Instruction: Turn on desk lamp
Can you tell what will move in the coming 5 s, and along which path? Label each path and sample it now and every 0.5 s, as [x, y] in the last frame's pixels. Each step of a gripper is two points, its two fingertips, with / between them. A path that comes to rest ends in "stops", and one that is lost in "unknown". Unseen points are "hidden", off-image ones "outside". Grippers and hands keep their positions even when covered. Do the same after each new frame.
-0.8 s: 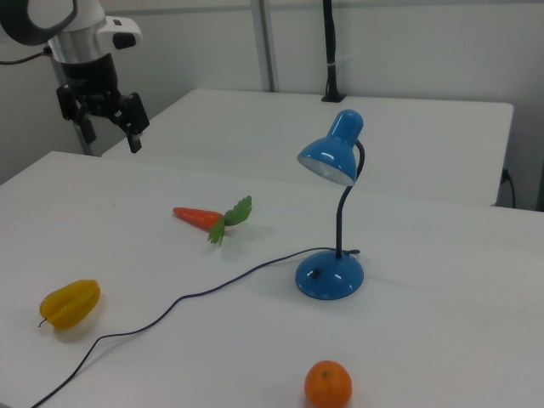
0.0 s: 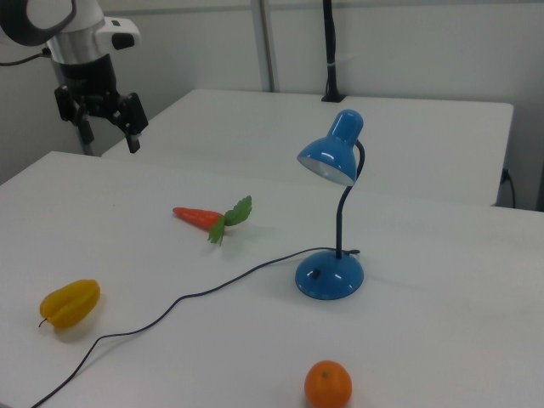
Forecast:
black robot gripper: [88, 142]/[134, 151] [99, 150]/[126, 154] [115, 159]/[132, 162] [132, 169]/[139, 169] [179, 182]/[184, 182] [229, 202]/[234, 202] [268, 227]/[273, 227] [292, 252]/[296, 252] [301, 260]/[305, 260] [307, 265]/[312, 265] [314, 270]/[318, 270]

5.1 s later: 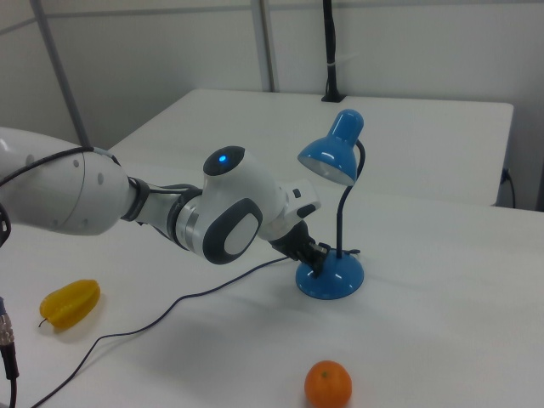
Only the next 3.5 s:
black robot gripper: [315, 271]/[320, 271] [317, 272]/[321, 272] [314, 267]/[318, 267] [286, 261]/[292, 262] [238, 255]/[248, 258] [178, 208]/[202, 214] [121, 165]/[159, 173] [97, 153]/[135, 162]

